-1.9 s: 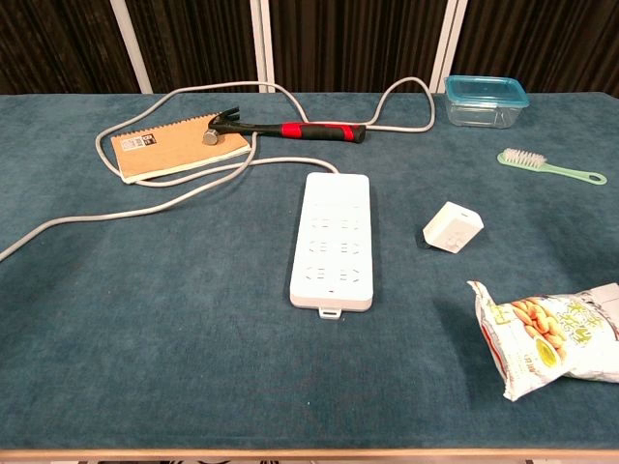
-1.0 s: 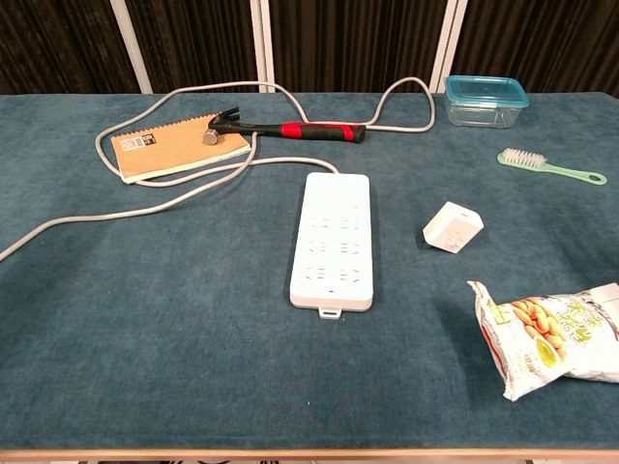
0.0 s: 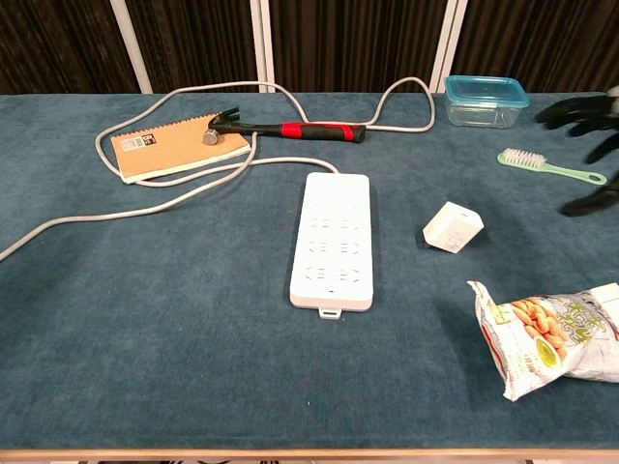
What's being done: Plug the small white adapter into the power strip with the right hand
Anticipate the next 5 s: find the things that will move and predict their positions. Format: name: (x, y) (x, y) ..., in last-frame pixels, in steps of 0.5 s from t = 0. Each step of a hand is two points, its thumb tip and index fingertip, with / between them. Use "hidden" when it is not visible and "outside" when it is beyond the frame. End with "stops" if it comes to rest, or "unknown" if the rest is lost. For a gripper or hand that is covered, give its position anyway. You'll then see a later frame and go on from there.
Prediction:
small white adapter: (453, 227) (453, 227) (453, 227) (452, 227) (450, 228) (444, 219) (424, 200) (395, 183) (387, 192) (373, 202) (363, 199)
black five-fingered robot hand: (563, 211)/(538, 119) (469, 228)/(457, 171) (466, 245)/(458, 206) (455, 239)/(452, 206) (449, 238)/(448, 205) (441, 228)/(441, 197) (421, 209)/(416, 177) (393, 192)/(386, 161) (383, 202)/(378, 171) (368, 213)/(364, 181) (358, 210)/(354, 178)

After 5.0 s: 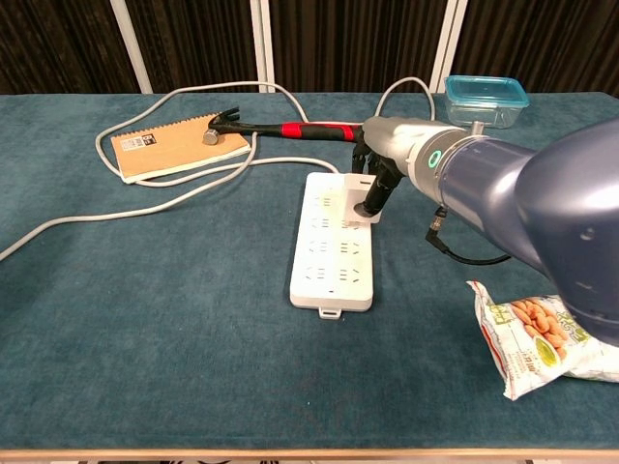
small white adapter: (363, 199) (365, 203) (361, 204) (354, 203) (361, 206) (360, 208) (354, 209) (356, 210) stops
black five-fingered robot hand: (358, 210)/(354, 178) (359, 214)/(356, 181) (355, 216)/(352, 183) (349, 213)/(346, 181) (355, 217)/(353, 184) (353, 219)/(351, 187) (347, 221)/(345, 187) (348, 224)/(346, 188) (349, 225)/(346, 189) stops

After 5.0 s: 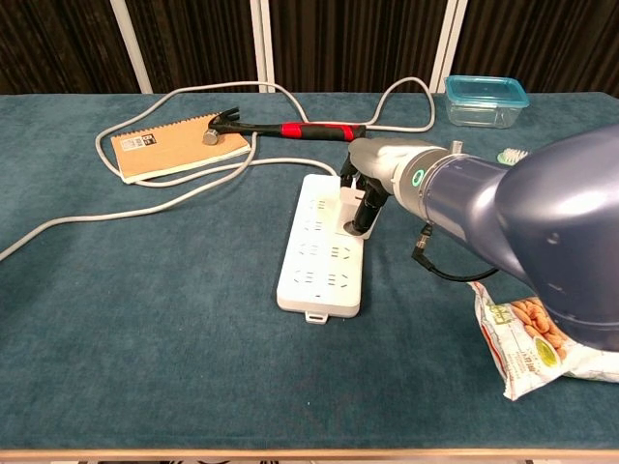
black five-fingered robot hand: (348, 229)/(344, 191) (348, 230)/(344, 193) (349, 229)/(344, 193) (355, 235)/(343, 192) (365, 231)/(346, 174) (394, 166)/(377, 128) (402, 126)/(393, 113) (408, 117)/(402, 112) (390, 153)/(381, 147) (356, 168)/(348, 163) (344, 181)/(336, 176)

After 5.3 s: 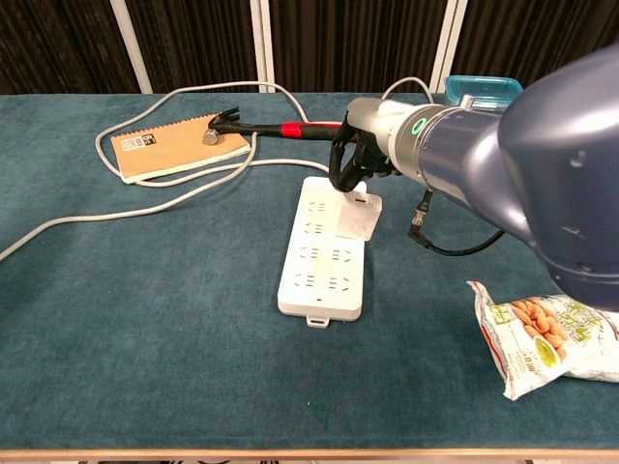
black five-fingered robot hand: (339, 188)/(333, 184) (333, 192)/(326, 187) (329, 198)/(323, 193) (329, 205)/(324, 199) (326, 207)/(319, 202) (321, 209)/(314, 203) (318, 210)/(311, 203) (314, 211)/(307, 204) (313, 213)/(306, 206) (312, 214)/(305, 206) (321, 160)/(315, 152)

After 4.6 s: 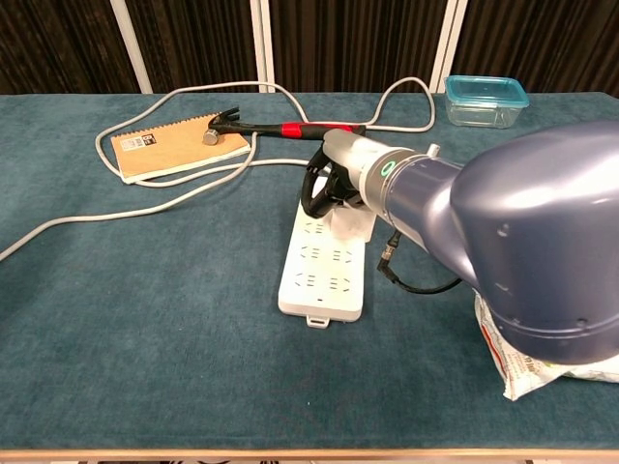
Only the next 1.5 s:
black five-fingered robot hand: (310, 215)/(304, 207) (324, 146)/(317, 138) (467, 147)/(452, 73) (581, 148)/(559, 21)

